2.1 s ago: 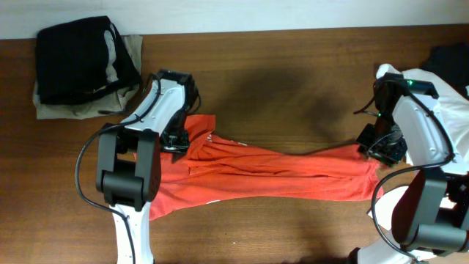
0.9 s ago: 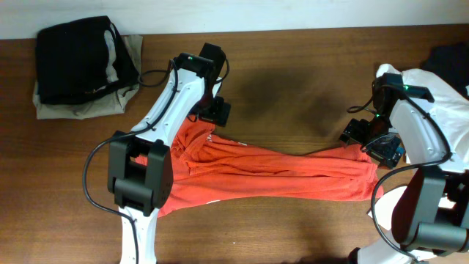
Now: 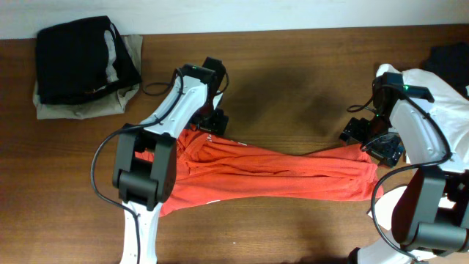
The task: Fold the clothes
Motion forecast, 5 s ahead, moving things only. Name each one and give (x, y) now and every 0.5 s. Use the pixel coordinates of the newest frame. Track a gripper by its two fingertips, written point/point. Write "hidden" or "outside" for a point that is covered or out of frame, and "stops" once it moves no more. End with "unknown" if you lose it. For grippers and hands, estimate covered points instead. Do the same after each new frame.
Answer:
red T-shirt with white lettering: (246, 172) (246, 172) (246, 172) (246, 173) (246, 173) (246, 173) (246, 173) (246, 173) (246, 173) (246, 173) (227, 173)
robot's left gripper: (191, 128)/(219, 136) (203, 136)/(212, 138) (196, 135)/(196, 135) (163, 144)/(163, 144) (152, 163)/(155, 164) (148, 151)/(168, 152) (175, 152)/(180, 152) (146, 168)/(149, 168) (167, 142)/(168, 142) (184, 171)/(184, 171) (153, 169)/(153, 169)
robot's right gripper: (346, 146)/(378, 164) (346, 145)/(378, 164) (346, 145)/(378, 164) (346, 147)/(378, 165) (346, 149)/(378, 168) (346, 148)/(378, 167) (343, 145)/(374, 164) (343, 145)/(374, 165) (346, 154)/(347, 155) (339, 173)/(339, 173) (340, 167)/(340, 168)

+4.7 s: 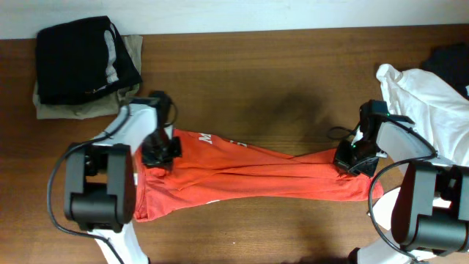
red T-shirt with white lettering: (246, 173) (215, 173) (203, 174) (199, 176) (199, 176) (202, 176) (215, 174) (215, 173) (209, 174) stops
robot's left gripper: (174, 170)/(174, 170) (137, 171)/(137, 171) (100, 161)/(127, 144) (122, 149)/(155, 133) (123, 149)/(156, 133) (123, 149)/(156, 133) (123, 149)/(156, 133) (123, 150)/(156, 134) (123, 150)/(156, 134) (129, 161)/(160, 149) (128, 177)/(154, 160)
robot's right gripper: (340, 171)/(340, 171) (339, 166)/(340, 166) (331, 140)/(360, 156) (341, 137)/(373, 151) (321, 156)/(349, 169) (302, 172)/(304, 173) (354, 152)/(354, 152) (278, 150)/(279, 150) (233, 163)/(257, 164) (317, 137)/(350, 149) (343, 137)/(375, 151)

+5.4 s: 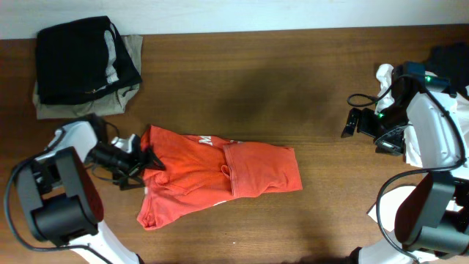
red T-shirt with white lettering: (210, 174) (218, 169) (226, 167) (240, 173) (240, 171) (240, 171) (240, 170) (240, 168) stops
robot's left gripper: (150, 185)/(168, 170) (170, 177)/(171, 177) (210, 154)/(210, 154) (248, 168)/(272, 177) (168, 126)/(204, 123) (191, 141)/(219, 135) (222, 144)/(227, 143) (247, 131)/(247, 131) (274, 138)/(293, 140) (225, 108)/(254, 110) (197, 130)/(226, 128)
robot's right gripper: (343, 136)/(375, 150) (342, 136)/(374, 150) (311, 154)/(339, 166) (307, 153)/(335, 165) (302, 143)/(328, 157) (302, 142)/(328, 156) (302, 142)/(328, 156) (303, 142)/(329, 156) (303, 143)/(329, 157) (315, 144)/(340, 162) (332, 140)/(356, 160)

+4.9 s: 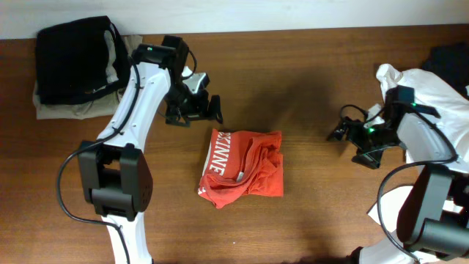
red T-shirt with white lettering: (242, 166) (242, 166) (242, 166) (242, 166) (243, 167) (251, 171) (254, 172) stops
robot's left gripper: (192, 125)/(223, 123) (228, 148)/(252, 150) (252, 153)/(264, 156) (290, 172)/(290, 172) (242, 139)/(260, 144) (277, 175)/(289, 180) (272, 138)/(300, 155) (178, 129)/(212, 127) (219, 175)/(243, 178) (206, 177)/(222, 181) (229, 181)/(229, 181)
robot's right gripper: (329, 139)/(353, 159) (333, 140)/(356, 160) (334, 141)/(358, 161) (334, 142)/(358, 162) (336, 145)/(362, 163) stops

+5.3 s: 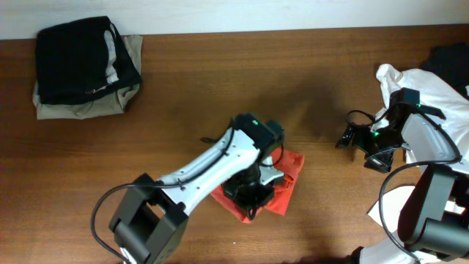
red T-shirt with white lettering: (255, 176) (255, 178) (254, 180) (255, 180) (259, 182) (261, 183) (261, 183) (261, 183) (267, 186) (247, 148) (221, 110)
robot's left gripper: (252, 219)/(252, 219) (248, 205)/(276, 229) (254, 166)/(277, 182) (273, 190)/(291, 206) (289, 189)/(298, 198) (289, 127)/(318, 154) (176, 107)/(208, 107) (208, 154)/(230, 151) (242, 172)/(252, 172) (239, 147)/(240, 147) (198, 96)/(198, 96)

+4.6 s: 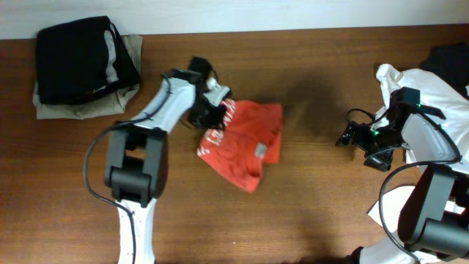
red T-shirt with white lettering: (243, 141) (215, 103) (170, 65) (129, 50) (99, 52) (89, 56) stops
robot's left gripper: (223, 129)/(224, 129) (194, 92)/(195, 92) (147, 52)/(148, 52) (97, 41)/(98, 40) (52, 64)/(62, 61) (58, 38)/(79, 33) (88, 38)/(92, 37) (76, 2)/outside outside stops
robot's right gripper: (337, 145)/(364, 163) (337, 145)/(364, 163) (338, 145)/(364, 163) (337, 145)/(364, 163) (337, 145)/(364, 163) (337, 145)/(364, 163) (337, 145)/(364, 163) (337, 145)/(364, 163) (327, 123)/(347, 138) (342, 186)/(383, 172) (336, 169)/(379, 159)

